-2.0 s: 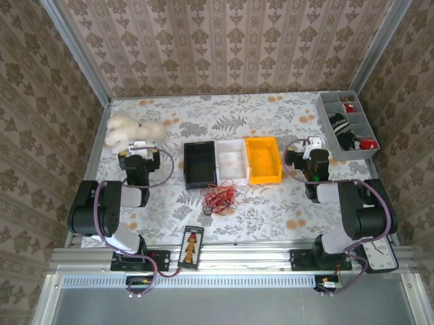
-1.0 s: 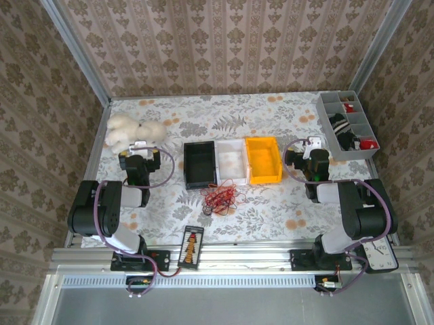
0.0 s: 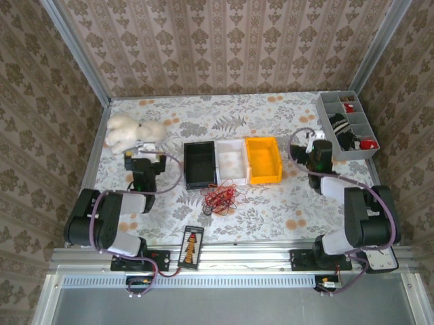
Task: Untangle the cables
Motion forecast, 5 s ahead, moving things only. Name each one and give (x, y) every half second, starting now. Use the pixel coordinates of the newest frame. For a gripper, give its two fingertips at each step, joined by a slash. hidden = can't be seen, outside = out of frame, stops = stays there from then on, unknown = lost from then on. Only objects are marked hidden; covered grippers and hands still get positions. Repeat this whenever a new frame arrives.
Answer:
black bin: (200, 165) (200, 165) (201, 164) (202, 163) (202, 163) (205, 157) (207, 150) stops
white bin: (231, 162) (231, 162) (231, 162) (232, 160) (233, 159) (234, 152) (235, 143) stops
yellow bin: (263, 160) (263, 160) (263, 160) (263, 157) (264, 155) (264, 147) (265, 137) stops
robot's left gripper: (132, 152)/(156, 152) (175, 125)/(200, 130) (167, 152)/(192, 148) (171, 164)/(189, 161) (178, 166)/(187, 164) (186, 156)/(189, 155) (181, 142)/(194, 140) (193, 161)/(208, 163) (204, 178)/(219, 184) (206, 188)/(219, 194) (212, 188)/(217, 189)
robot's right gripper: (294, 146)/(314, 147) (266, 150)/(290, 150) (266, 153)/(290, 152) (265, 155)/(289, 154) (262, 157)/(286, 155) (250, 165)/(273, 159) (232, 173)/(251, 162) (228, 182)/(241, 172) (229, 182)/(240, 174) (232, 179)/(233, 178) (236, 173)/(236, 173)

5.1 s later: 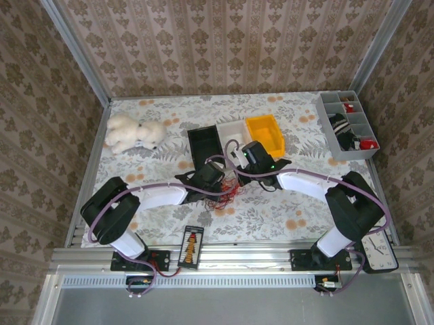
red and black cable tangle: (221, 194) (221, 192) (221, 192) (221, 192) (221, 192) (221, 192) (221, 191) (220, 190) (219, 188) (214, 188) (210, 189)
orange cable: (227, 190) (229, 187) (229, 187) (229, 187) (229, 187) (229, 187) (230, 184) (237, 179) (243, 174) (257, 172) (269, 171)
orange cable: (229, 191) (231, 188) (231, 188) (231, 188) (231, 188) (231, 188) (230, 188) (229, 187) (227, 185) (223, 186) (220, 186)
robot's left gripper: (214, 187)/(216, 188) (214, 188)/(214, 188) (214, 187)/(214, 187) (214, 188)/(214, 188) (214, 188)/(214, 188) (208, 184)/(219, 190) (211, 191)/(219, 196) (210, 188)/(212, 188) (203, 189)/(204, 189) (188, 188)/(188, 188) (182, 188)/(182, 188)
robot's right gripper: (238, 172)/(238, 172) (243, 165)/(243, 165) (236, 169)/(245, 167) (235, 174)/(244, 172) (240, 172)/(240, 172) (241, 172)/(241, 172) (242, 168)/(242, 168) (258, 154)/(258, 154) (304, 145)/(304, 145) (336, 150)/(336, 150) (336, 151)/(336, 151)

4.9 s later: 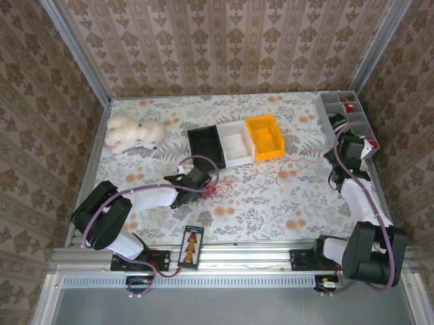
orange cable: (270, 171) (262, 165) (252, 145) (252, 153) (251, 160) (251, 159) (252, 158) (252, 156) (258, 153) (263, 150) (268, 147)
orange cable: (220, 186) (219, 186) (217, 183) (219, 184) (220, 184) (222, 184) (223, 184) (224, 183) (224, 181) (224, 178) (225, 175)
robot's left gripper: (182, 188)/(182, 188) (183, 188)/(183, 188) (183, 188)/(183, 188) (185, 187)/(185, 187) (187, 188)/(187, 188) (189, 187)/(189, 187) (190, 188)/(190, 188) (191, 188)/(191, 188) (188, 189)/(188, 189) (183, 188)/(183, 188) (168, 193)/(168, 193)
robot's right gripper: (339, 154)/(339, 154) (297, 126)/(297, 126) (298, 82)/(298, 82) (283, 102)/(283, 102) (261, 131)/(271, 133) (234, 172)/(244, 171) (236, 171)/(245, 170) (245, 173)/(246, 173) (276, 172)/(276, 172) (296, 161)/(296, 161) (318, 144)/(318, 144)

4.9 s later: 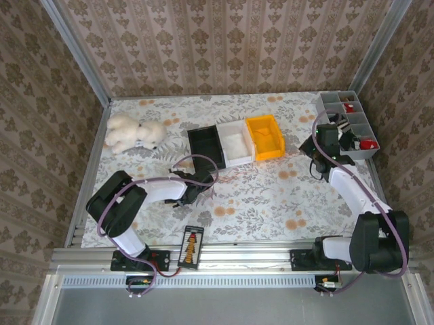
red and black cable tangle: (206, 185) (213, 184) (218, 183) stops
orange cable: (267, 148) (270, 142) (265, 134) (260, 134) (260, 136) (263, 138) (265, 139) (265, 140) (266, 140) stops
orange cable: (224, 175) (232, 175) (237, 174) stops
robot's left gripper: (171, 192)/(171, 192) (176, 191)/(176, 191) (201, 187)/(201, 187) stops
robot's right gripper: (311, 144)/(311, 144) (316, 141)/(316, 141) (281, 112)/(281, 112) (258, 103)/(258, 103) (270, 129)/(270, 129) (282, 136)/(282, 136) (258, 128)/(258, 128) (259, 131)/(259, 131) (260, 137)/(264, 139) (270, 129)/(279, 133) (284, 130)/(292, 138)

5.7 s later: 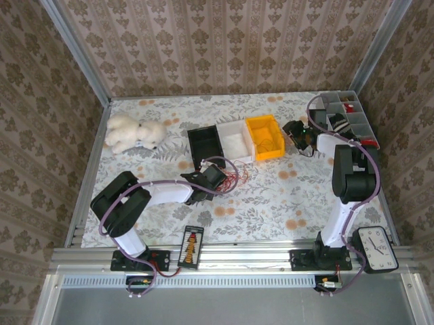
robot's right gripper: (285, 130)/(291, 138) (284, 136)/(288, 145) (288, 140)/(294, 150) (291, 141)/(296, 153) (289, 140)/(291, 149) (290, 141)/(290, 141) (272, 138)/(272, 138) (276, 134)/(276, 134) (278, 134)/(278, 134) (263, 133)/(275, 135) (253, 150)/(264, 150)

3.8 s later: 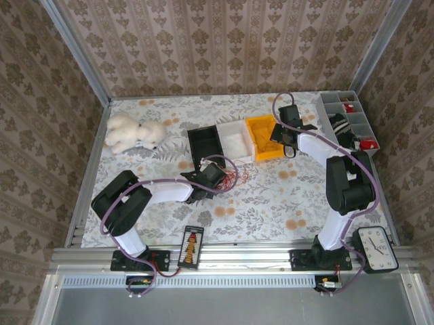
orange cable: (237, 174) (237, 174) (237, 174) (238, 174) (244, 175) (274, 168) (292, 152) (284, 132) (269, 130) (264, 135) (264, 138)
robot's right gripper: (280, 136)/(280, 136) (268, 136)/(272, 136) (266, 132)/(278, 134) (241, 170)/(252, 170) (248, 175)/(249, 174) (295, 163)/(295, 163) (317, 152)/(317, 152) (300, 126)/(300, 126) (278, 123)/(278, 123) (288, 129)/(288, 129) (267, 133)/(276, 134)

